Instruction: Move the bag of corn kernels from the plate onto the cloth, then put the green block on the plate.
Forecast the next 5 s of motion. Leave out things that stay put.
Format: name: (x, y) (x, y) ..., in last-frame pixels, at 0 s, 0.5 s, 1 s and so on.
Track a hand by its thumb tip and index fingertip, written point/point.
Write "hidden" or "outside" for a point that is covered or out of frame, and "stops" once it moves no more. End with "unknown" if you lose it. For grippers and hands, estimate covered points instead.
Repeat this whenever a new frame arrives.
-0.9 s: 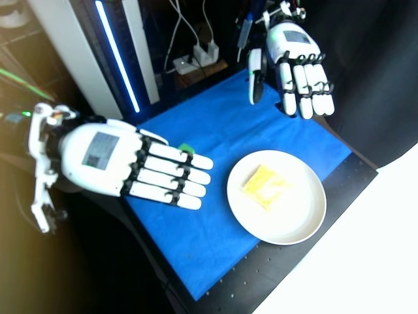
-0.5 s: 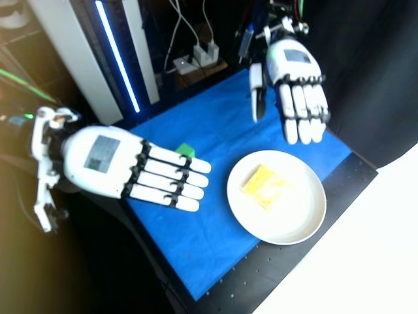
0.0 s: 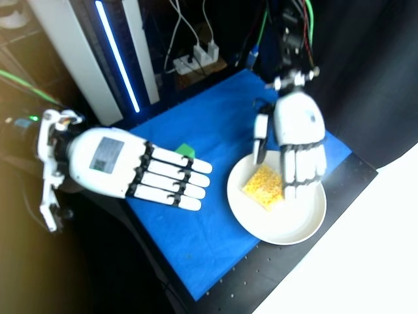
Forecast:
bag of yellow corn kernels: (265, 187) (264, 183) (263, 178) (263, 168) (265, 150) (266, 132) (251, 102) (227, 121) stops
white round plate: (276, 197) (275, 195) (275, 194) (274, 192) (274, 190) stops
left robot hand: (165, 156)/(210, 168) (164, 156)/(209, 169) (164, 157)/(208, 170) (163, 157)/(207, 170) (163, 157)/(206, 171) (163, 158)/(206, 171) (163, 154)/(206, 167) (163, 142)/(205, 150) (169, 147)/(209, 157) (171, 150)/(210, 159) (172, 152)/(210, 160)
right robot hand: (257, 163)/(290, 198) (257, 163)/(285, 197) (256, 163)/(280, 195) (257, 157)/(277, 186) (258, 142)/(276, 166) (260, 127)/(275, 147) (244, 94)/(255, 108) (217, 97)/(255, 122) (232, 95)/(272, 115) (236, 95)/(276, 113) (239, 96)/(278, 112)

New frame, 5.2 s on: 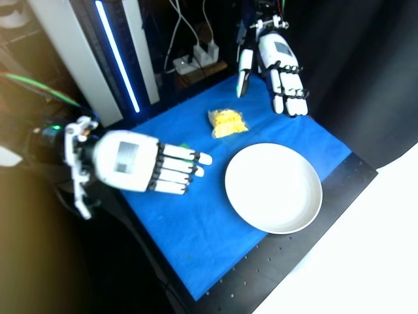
green block: (185, 154) (185, 154) hidden hidden hidden hidden hidden hidden hidden hidden (262, 180)
left robot hand: (172, 152)/(210, 160) (174, 153)/(212, 160) (179, 155)/(210, 158) (194, 147)/(222, 146) (209, 138)/(234, 135) (243, 148)/(268, 144) (263, 160)/(291, 156) (266, 165)/(298, 161) (269, 170)/(304, 166) (225, 142)/(269, 135) (189, 120)/(240, 110)
right robot hand: (240, 96)/(279, 112) (241, 97)/(280, 111) (241, 96)/(280, 111) (240, 97)/(279, 113) (239, 98)/(277, 115) (241, 99)/(279, 116) (242, 100)/(280, 117) (242, 101)/(280, 118) (242, 103)/(279, 118) (244, 99)/(284, 113) (246, 96)/(288, 109)

